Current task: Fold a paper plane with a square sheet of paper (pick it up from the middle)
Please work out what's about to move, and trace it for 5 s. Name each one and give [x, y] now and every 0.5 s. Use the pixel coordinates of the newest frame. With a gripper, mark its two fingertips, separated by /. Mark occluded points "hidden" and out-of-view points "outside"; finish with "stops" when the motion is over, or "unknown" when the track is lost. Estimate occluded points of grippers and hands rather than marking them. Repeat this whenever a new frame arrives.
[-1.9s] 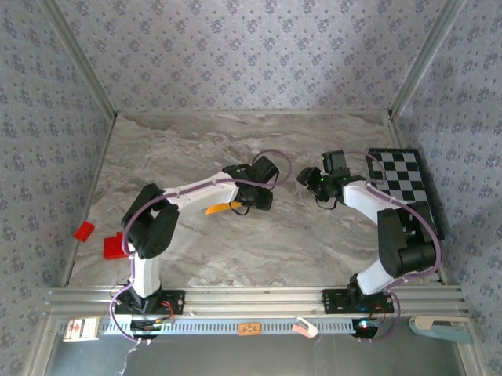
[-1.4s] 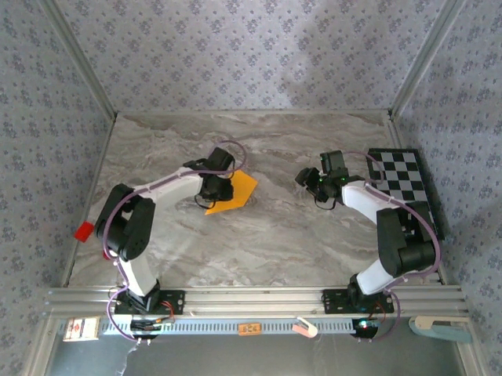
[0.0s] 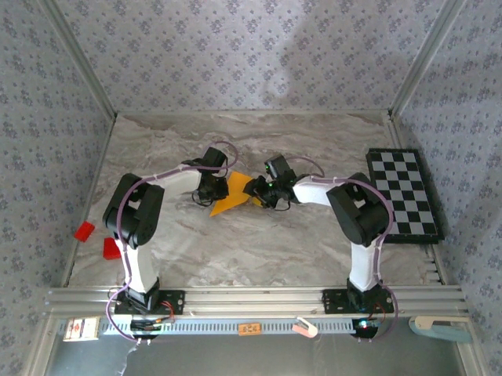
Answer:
orange folded paper: [236, 193] [236, 193] [237, 193] [246, 191] [262, 188] [266, 190] [269, 191] [269, 192] [271, 194] [274, 193] [275, 192]
robot's left gripper: [220, 197]/[221, 197] [220, 197]/[221, 197] [220, 197]/[221, 197] [216, 189]/[226, 187] [240, 194]/[259, 202] [250, 196]/[263, 210] [255, 199]/[262, 209] [257, 203]/[261, 208] [258, 205]/[259, 207] [259, 204]/[259, 205] [265, 204]/[265, 204]
robot's right gripper: [246, 193]/[253, 200] [239, 192]/[244, 198] [238, 196]/[240, 199] [249, 194]/[249, 194] [267, 194]/[267, 194] [270, 192]/[270, 192] [269, 193]/[269, 194] [269, 195]/[270, 197] [268, 192]/[274, 202] [278, 180]/[286, 194] [282, 181]/[294, 190]

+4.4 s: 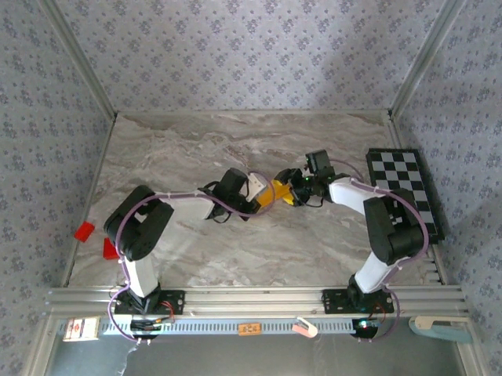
robot's right gripper: [276, 182]/[284, 196] [282, 180]/[293, 190] [277, 188]/[290, 193] [270, 190]/[284, 194] [272, 192]/[285, 196] stops

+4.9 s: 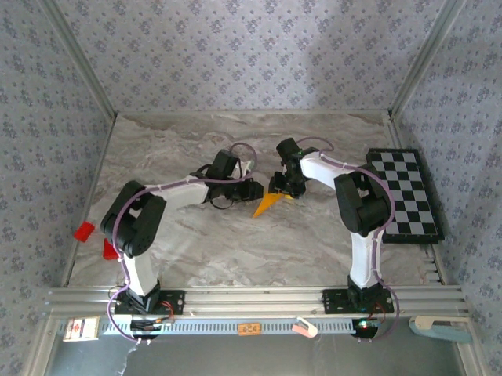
robot's left gripper: [261, 196]/[264, 195] [265, 204]/[267, 204] stops
robot's right gripper: [275, 194]/[287, 197] [275, 194]/[287, 197] [274, 194]/[287, 197] [275, 194]/[287, 197] [275, 194]/[287, 197] [275, 194]/[287, 197] [275, 190]/[287, 193] [274, 186]/[278, 187] [269, 197]/[270, 197] stops

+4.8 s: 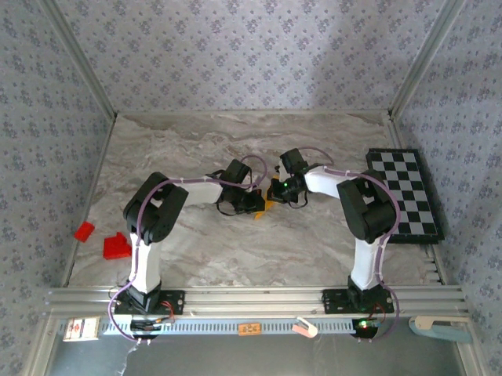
orange folded paper: [271, 194] [270, 194] [269, 193] [269, 193] [268, 193] [264, 196] [256, 200] [257, 199] stops
robot's left gripper: [264, 210]/[264, 210] [265, 206]/[265, 206] [263, 211]/[264, 210] [262, 212]/[262, 212] [255, 218]/[256, 218] [246, 216]/[247, 216] [250, 211]/[250, 211] stops
robot's right gripper: [270, 200]/[270, 200] [269, 199]/[269, 199] [268, 199]/[269, 199] [268, 199]/[268, 199] [268, 199]/[268, 199] [264, 200]/[264, 200] [255, 204]/[255, 204] [255, 204]/[255, 204] [267, 197]/[267, 197] [256, 203]/[256, 203] [272, 193]/[272, 193]

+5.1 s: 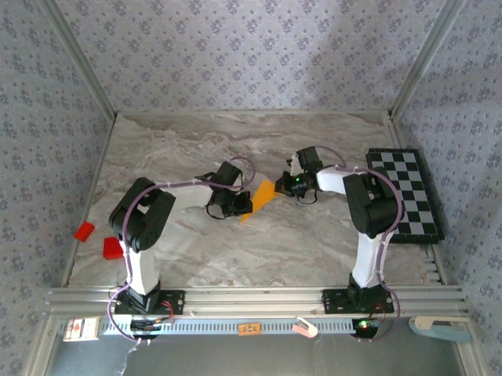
orange folded paper: [261, 197] [262, 197] [260, 198] [261, 198] [262, 197] [262, 197] [262, 197] [261, 198] [261, 199] [260, 201] [251, 191]
robot's left gripper: [250, 213]/[250, 213] [251, 213]/[251, 213] [251, 213]/[251, 213] [251, 213]/[251, 213] [251, 213]/[252, 213] [244, 192]/[252, 190] [198, 191]/[219, 185] [180, 197]/[206, 190] [180, 197]/[206, 190] [180, 197]/[206, 190] [176, 199]/[200, 188]
robot's right gripper: [276, 190]/[276, 190] [289, 178]/[289, 178] [262, 196]/[262, 196] [265, 198]/[265, 198] [287, 182]/[287, 182] [291, 170]/[301, 174] [259, 182]/[276, 186] [255, 194]/[270, 197] [264, 197]/[271, 198] [264, 198]/[268, 199] [265, 185]/[265, 185]

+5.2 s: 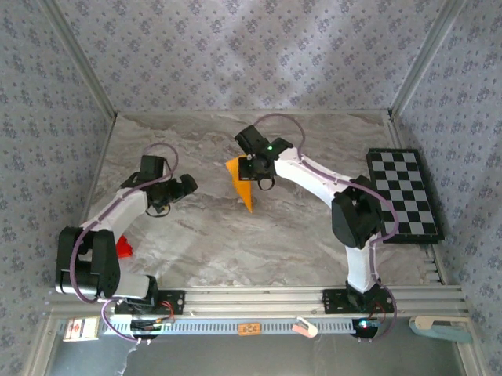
orange folded paper: [242, 180] [223, 191] [228, 193] [228, 193] [228, 193] [228, 193] [228, 194] [228, 196] stops
robot's left gripper: [171, 202]/[192, 188] [162, 207]/[180, 188] [181, 207]/[196, 191] [209, 196]/[219, 189] [213, 195]/[218, 191] [214, 196]/[214, 196] [213, 197]/[213, 197] [211, 201]/[215, 198] [216, 200]/[224, 195] [223, 208]/[233, 202] [222, 208]/[232, 203]
robot's right gripper: [249, 174]/[249, 174] [226, 182]/[226, 182] [239, 190]/[239, 190] [239, 189]/[239, 189] [238, 189]/[239, 189] [241, 191]/[241, 191] stops

